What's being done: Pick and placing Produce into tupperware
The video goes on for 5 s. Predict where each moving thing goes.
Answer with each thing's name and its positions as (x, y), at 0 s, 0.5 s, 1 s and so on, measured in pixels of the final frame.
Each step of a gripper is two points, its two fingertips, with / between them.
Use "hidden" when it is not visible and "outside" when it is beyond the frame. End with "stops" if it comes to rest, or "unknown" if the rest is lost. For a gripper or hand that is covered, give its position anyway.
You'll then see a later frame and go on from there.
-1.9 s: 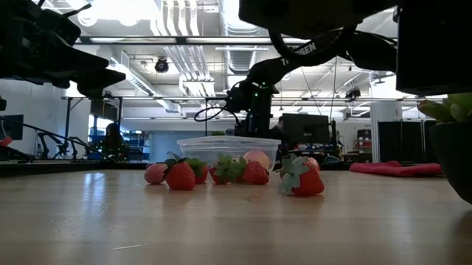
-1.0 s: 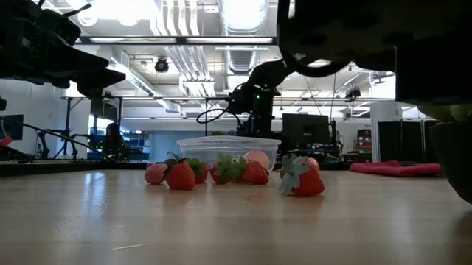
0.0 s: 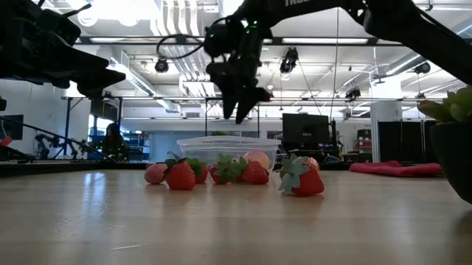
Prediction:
orange-pink strawberry: (305, 169) (305, 169) (305, 169) (305, 169) (305, 169) (305, 169) (307, 167) (309, 170) (300, 169) (297, 167) (277, 137)
robot's right gripper: (227, 118)/(237, 122) (254, 112)/(267, 115) (291, 88)/(310, 91) (296, 108)/(329, 118) (290, 115)/(322, 126) (288, 123)/(315, 131) (290, 165)/(321, 170) (281, 179)/(312, 183) (273, 173)/(300, 176) (279, 174)/(300, 175) (260, 144)/(280, 149)

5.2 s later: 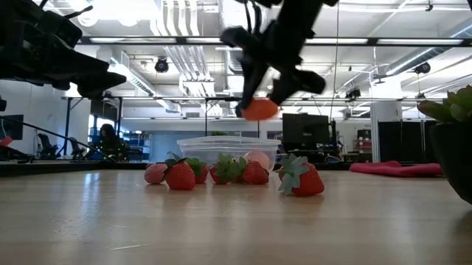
orange-pink strawberry: (259, 110) (236, 134) (214, 159) (209, 164) stops
red strawberry with pale leaves: (302, 177) (302, 177) (302, 177) (302, 177) (302, 177) (302, 177) (302, 177) (280, 174) stops
red strawberry: (291, 174) (291, 174) (291, 174) (280, 174) (254, 176) (253, 175) stops
robot's right gripper: (244, 112)/(262, 119) (220, 107)/(238, 114) (280, 116)/(302, 118) (271, 134)/(303, 141) (270, 179)/(305, 182) (272, 160)/(306, 167) (298, 153)/(296, 143) (314, 172)/(308, 158) (288, 168)/(283, 156) (298, 179)/(279, 163) (297, 185)/(274, 173)

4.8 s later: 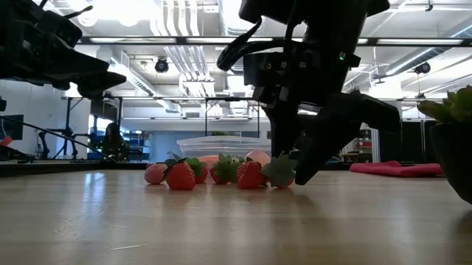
red strawberry with pale leaves: (280, 172) (281, 172) (278, 173) (277, 173) (277, 173) (273, 154) (261, 133) (246, 131) (230, 167) stops
robot's right gripper: (298, 184)/(276, 168) (297, 185)/(278, 177) (297, 185)/(278, 179) (284, 182)/(268, 177) (282, 182)/(270, 177) (278, 174)/(273, 172) (241, 98)/(245, 102) (240, 131)/(247, 132) (231, 112)/(247, 118) (270, 129)/(270, 127) (283, 151)/(268, 146)

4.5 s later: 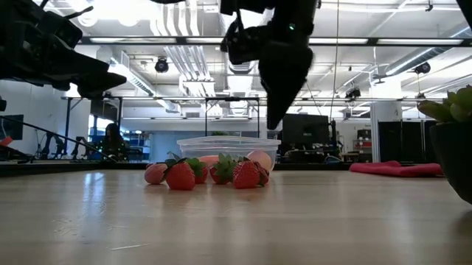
red strawberry: (254, 172) (254, 172) (254, 172) (255, 172) (256, 172) (260, 170) (274, 161) hidden hidden hidden hidden
robot's right gripper: (270, 129)/(270, 127) (283, 151)/(268, 146) (273, 174)/(260, 169) (267, 175)/(259, 171) (266, 182)/(258, 178) (267, 184)/(261, 180) (274, 160)/(270, 159) (229, 107)/(234, 108) (233, 114)/(243, 119) (238, 135)/(259, 139) (246, 154)/(272, 156)

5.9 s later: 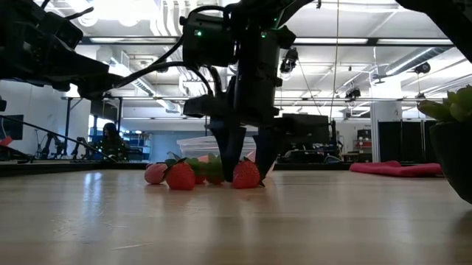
red strawberry: (242, 171) (246, 170) (218, 111) (216, 142) (213, 161) stops
robot's left gripper: (125, 81)/(109, 71) (125, 81)/(109, 71) (125, 81)/(109, 71) (125, 81)/(109, 71) (125, 81)/(109, 71) (125, 81)/(109, 71) (125, 81)/(109, 71) (77, 102)/(84, 82) (126, 103)/(130, 79) stops
robot's right gripper: (231, 182)/(257, 183) (237, 183)/(255, 183) (208, 119)/(224, 125) (219, 126)/(233, 130) (218, 129)/(234, 133) (199, 115)/(217, 124) (173, 86)/(193, 99) (141, 34)/(160, 54) (138, 34)/(157, 54) stops

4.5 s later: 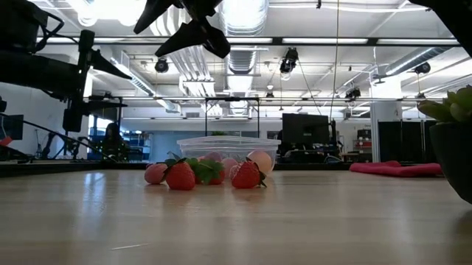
robot's right gripper: (137, 33)/(156, 54) (137, 33)/(156, 54) (137, 34)/(156, 52) (225, 69)/(230, 70) (266, 140)/(258, 134) (255, 150)/(258, 143) (235, 144)/(240, 140) (243, 150)/(232, 149) (251, 162)/(241, 158) (255, 179)/(246, 174) (254, 181)/(249, 176)

